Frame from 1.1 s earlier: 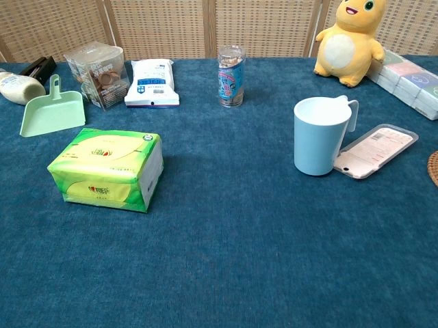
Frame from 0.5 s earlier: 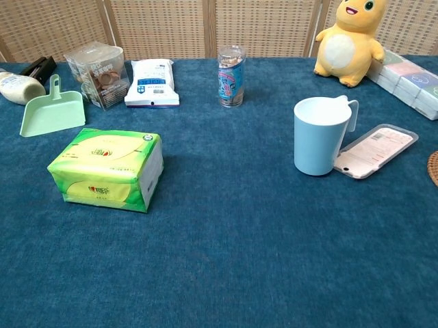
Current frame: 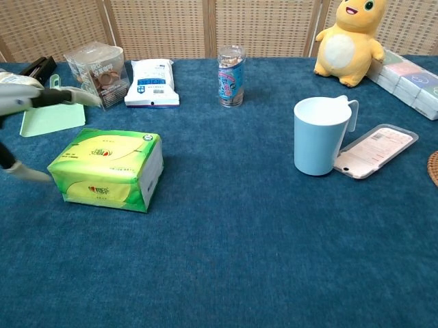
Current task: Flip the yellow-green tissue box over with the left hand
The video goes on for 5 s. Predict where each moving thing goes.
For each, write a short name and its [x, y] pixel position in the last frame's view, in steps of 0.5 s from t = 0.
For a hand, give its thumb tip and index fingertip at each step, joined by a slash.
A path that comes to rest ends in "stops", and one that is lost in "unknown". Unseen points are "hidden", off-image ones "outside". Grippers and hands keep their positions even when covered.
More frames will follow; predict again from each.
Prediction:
yellow-green tissue box: [107, 169] [109, 167] [102, 176] [60, 178] [66, 200] [89, 186] [103, 156] [112, 146] [112, 146] [112, 147] [109, 151]
left robot hand: [51, 179]/[100, 103] [99, 184]/[127, 135] [89, 190]/[119, 137] [41, 182]/[93, 143] [49, 206]/[103, 172] [68, 192]/[127, 144] [94, 136]/[136, 76] [103, 105]/[138, 33] [56, 139]/[120, 69] [70, 167]/[128, 110] [84, 171]/[125, 125]

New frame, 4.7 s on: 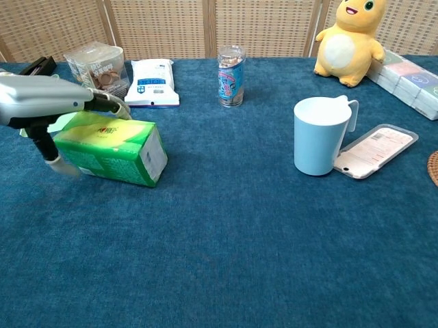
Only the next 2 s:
yellow-green tissue box: [112, 147] [107, 153] [87, 176] [100, 156] [104, 156]
left robot hand: [80, 174]/[131, 123] [87, 169]/[120, 127] [63, 181]/[112, 146] [75, 137]/[121, 79] [16, 102]/[42, 41]

